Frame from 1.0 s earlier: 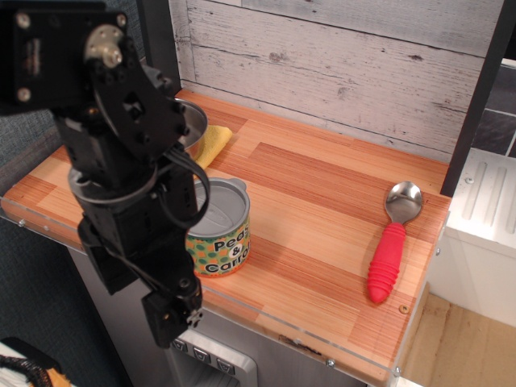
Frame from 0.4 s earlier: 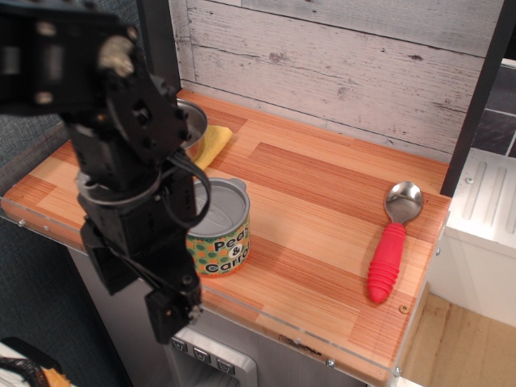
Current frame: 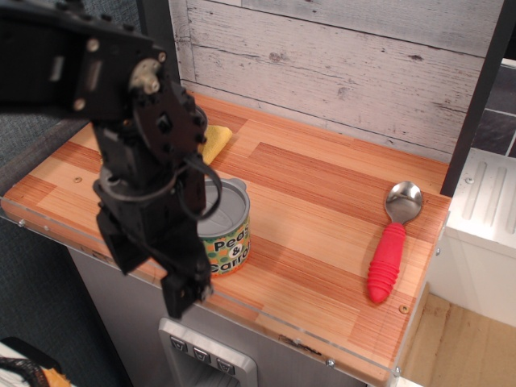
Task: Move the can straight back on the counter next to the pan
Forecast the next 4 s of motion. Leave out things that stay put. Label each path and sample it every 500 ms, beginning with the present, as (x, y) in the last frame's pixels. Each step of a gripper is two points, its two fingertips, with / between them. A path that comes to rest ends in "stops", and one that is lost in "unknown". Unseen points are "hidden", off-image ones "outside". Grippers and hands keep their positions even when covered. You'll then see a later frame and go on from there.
peas and carrots can: (214, 228) (214, 228) (226, 219) (253, 190) (274, 159) (285, 144) (292, 135) stops
black gripper: (131, 271)/(177, 316) (144, 245)/(188, 285) (165, 227)/(209, 265) (199, 200)/(241, 232) (225, 175)/(268, 199) (239, 160)/(282, 183) (244, 158)/(287, 179) (225, 156)/(271, 178) (177, 133)/(228, 153)

